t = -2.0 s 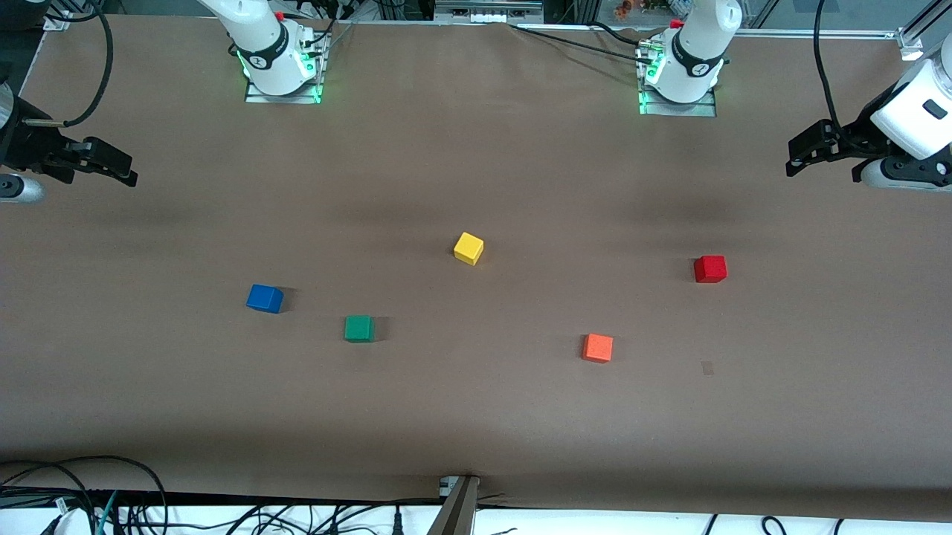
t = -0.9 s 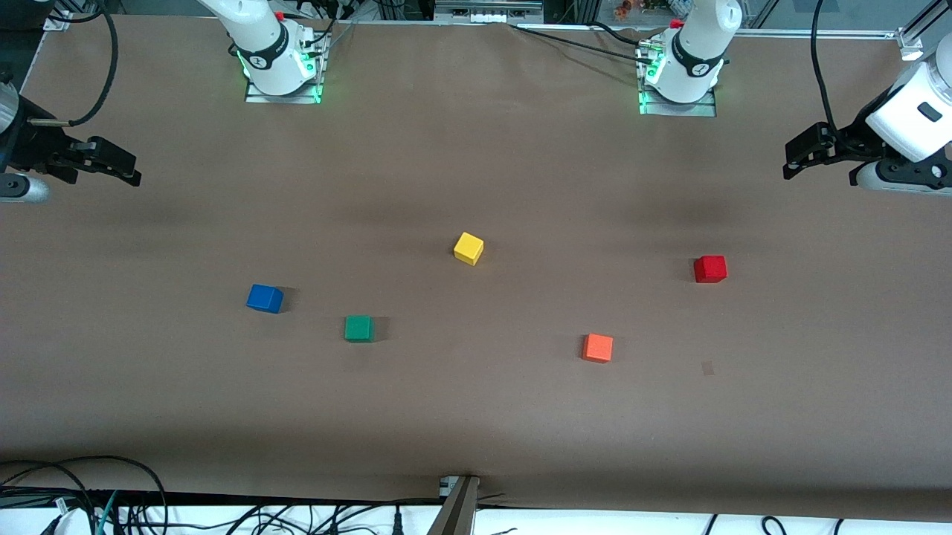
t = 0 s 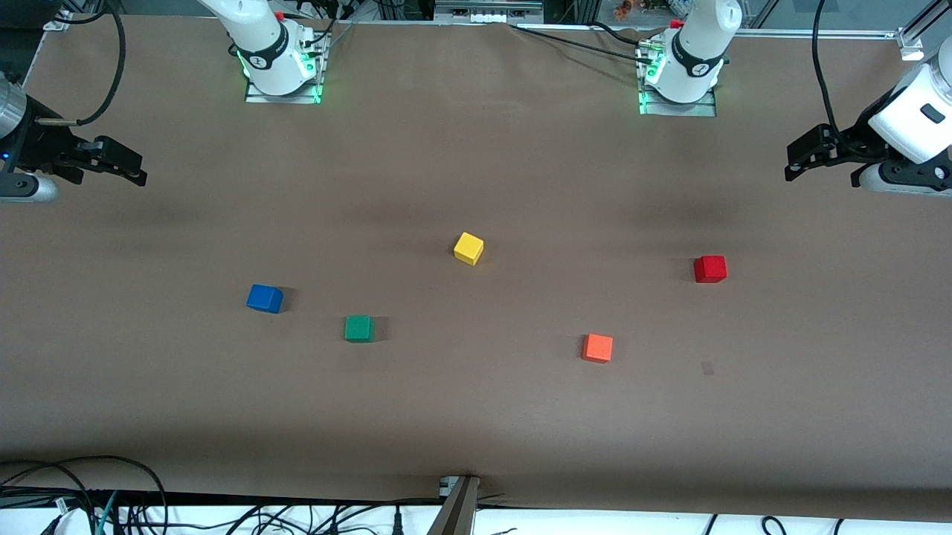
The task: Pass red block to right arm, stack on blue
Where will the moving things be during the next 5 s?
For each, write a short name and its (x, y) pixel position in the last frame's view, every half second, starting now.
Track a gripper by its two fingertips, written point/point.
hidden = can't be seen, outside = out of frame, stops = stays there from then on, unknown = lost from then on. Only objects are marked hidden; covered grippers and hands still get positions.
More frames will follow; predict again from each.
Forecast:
robot's left gripper: (789, 175)/(849, 180) (788, 176)/(848, 180) (788, 176)/(848, 180) (787, 175)/(847, 180) (787, 175)/(847, 180) (784, 174)/(844, 179) (782, 176)/(842, 181) (779, 181)/(838, 186) (788, 190)/(848, 193) (794, 192)/(856, 196) (786, 201)/(845, 204)

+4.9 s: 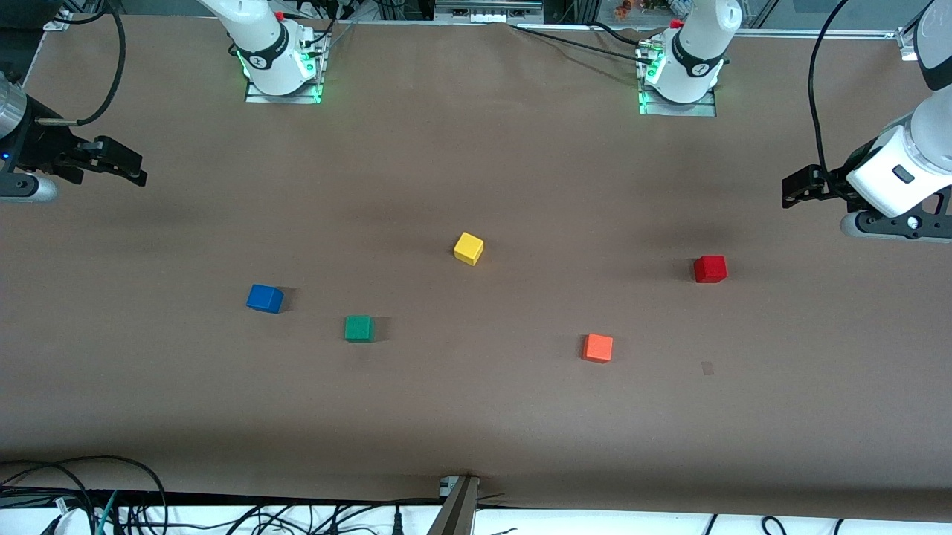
red block: (711, 269) (711, 269) (711, 269) (711, 269) (711, 269) (711, 269) (711, 269) (711, 269) (715, 275) (722, 286) (701, 281)
robot's left gripper: (786, 201)/(845, 205) (784, 196)/(842, 199) (776, 199)/(830, 200) (764, 206)/(815, 206) (733, 234)/(778, 234) (709, 250)/(748, 249) (696, 263)/(733, 262) (697, 268)/(727, 267) (704, 275)/(727, 277) (715, 279)/(736, 291) (706, 273)/(721, 292)

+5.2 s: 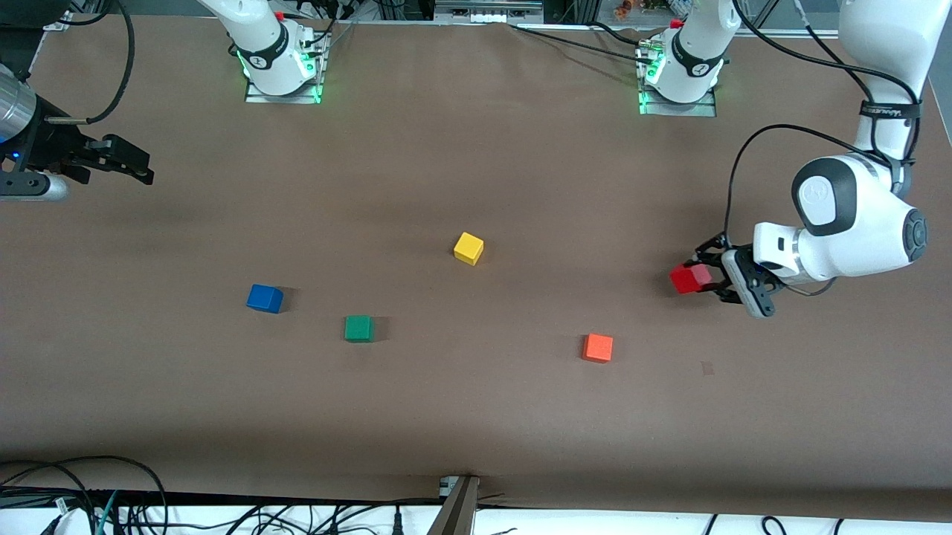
red block: (690, 278) (613, 253) (524, 229) (447, 202) (393, 188) (377, 196) (371, 198) (368, 200) stops
robot's left gripper: (686, 266)/(697, 288) (617, 240)/(619, 267) (527, 216)/(522, 245) (449, 190)/(441, 220) (402, 177)/(395, 208) (380, 184)/(375, 214) (377, 189)/(373, 219) (373, 190)/(369, 221) (373, 191)/(370, 221) (374, 191)/(371, 225) (410, 211)/(406, 263)
robot's right gripper: (90, 178)/(148, 179) (90, 178)/(148, 179) (116, 178)/(169, 177) (209, 200)/(243, 197) (278, 200)/(289, 206) (312, 193)/(310, 212) (338, 194)/(336, 213) (359, 196)/(356, 215) (373, 193)/(373, 207) stops

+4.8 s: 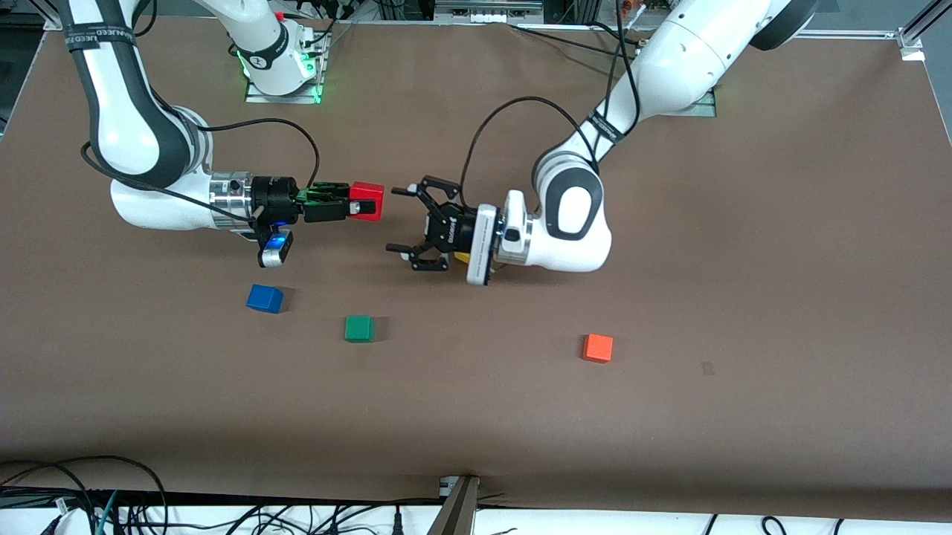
red block: (366, 201) (349, 202) (297, 239) (278, 279) (263, 297) (259, 298) (259, 296) (258, 294) stops
robot's left gripper: (392, 197)/(387, 249) (477, 229)/(467, 281) (574, 219)/(556, 267) (661, 216)/(655, 272) (726, 228)/(739, 282) (779, 229)/(808, 276) (842, 212)/(898, 237) (823, 190)/(884, 199) (790, 181)/(850, 185) stops
robot's right gripper: (375, 195)/(375, 204) (351, 197)/(362, 200) (288, 242)/(310, 242) (260, 288)/(286, 286) (242, 299)/(267, 296) (245, 300)/(270, 297) (245, 296)/(270, 293) (244, 295)/(269, 292) (233, 294)/(269, 291) (214, 293)/(258, 289) (132, 254)/(186, 255)

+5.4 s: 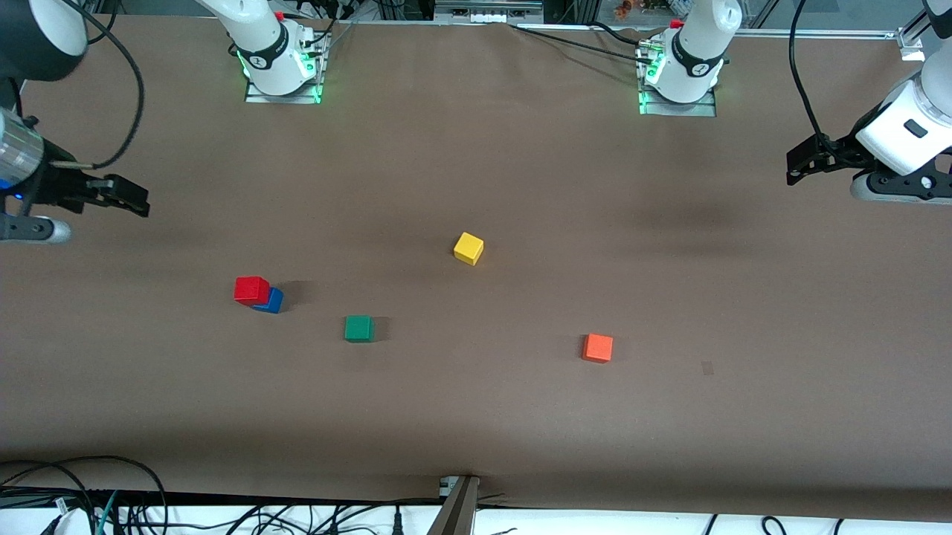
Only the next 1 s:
robot's right gripper: (85, 208)/(144, 211) (73, 184)/(130, 190) (66, 176)/(124, 182)

